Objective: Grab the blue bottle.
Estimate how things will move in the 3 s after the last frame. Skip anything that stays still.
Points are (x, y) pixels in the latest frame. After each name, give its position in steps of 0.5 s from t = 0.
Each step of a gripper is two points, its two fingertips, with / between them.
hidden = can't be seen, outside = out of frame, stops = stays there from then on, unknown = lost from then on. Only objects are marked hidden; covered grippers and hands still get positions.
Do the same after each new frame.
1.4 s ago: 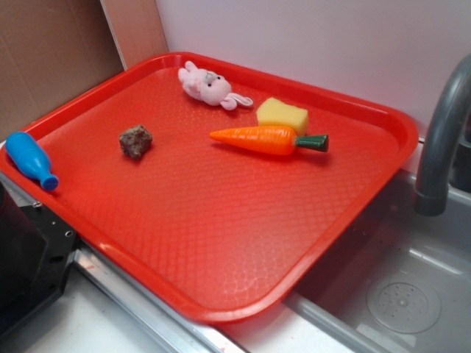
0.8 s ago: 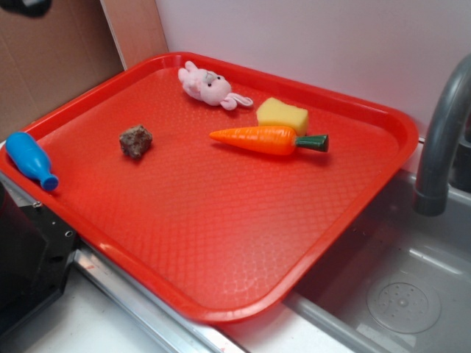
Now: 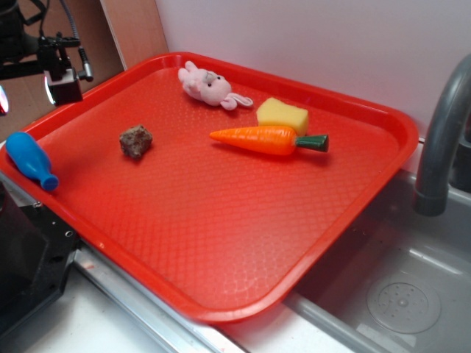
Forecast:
blue bottle: (31, 160) (39, 157) (53, 154) (67, 146) (79, 118) (102, 36) (104, 7)
robot's right gripper: (0, 113)/(62, 103) (8, 144)/(66, 132) (35, 156)/(89, 148) (51, 167)/(90, 168) (71, 131)/(104, 139) (87, 40)/(124, 56) (96, 14)/(131, 32)

